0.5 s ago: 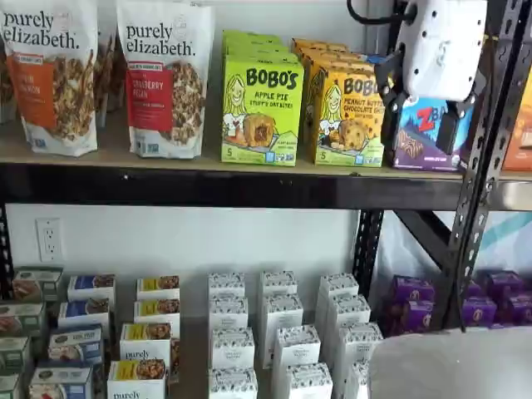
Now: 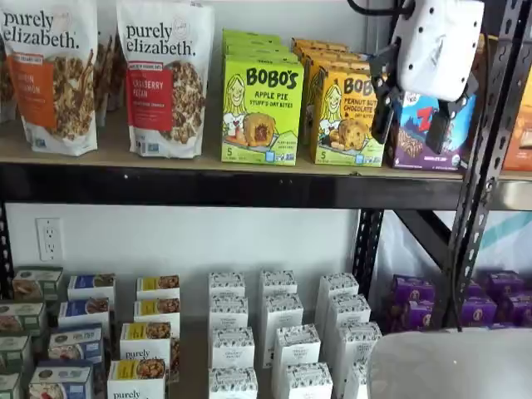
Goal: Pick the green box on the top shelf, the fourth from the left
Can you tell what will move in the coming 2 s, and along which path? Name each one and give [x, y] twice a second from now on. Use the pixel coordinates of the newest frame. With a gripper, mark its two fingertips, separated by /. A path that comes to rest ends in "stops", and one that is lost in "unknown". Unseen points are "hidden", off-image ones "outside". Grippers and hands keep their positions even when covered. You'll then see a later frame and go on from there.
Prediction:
white robot gripper with black fingers: [379, 140]/[435, 151] [357, 127]/[411, 137] [330, 106]/[383, 116] [306, 93]/[359, 103] [288, 83]/[340, 91]

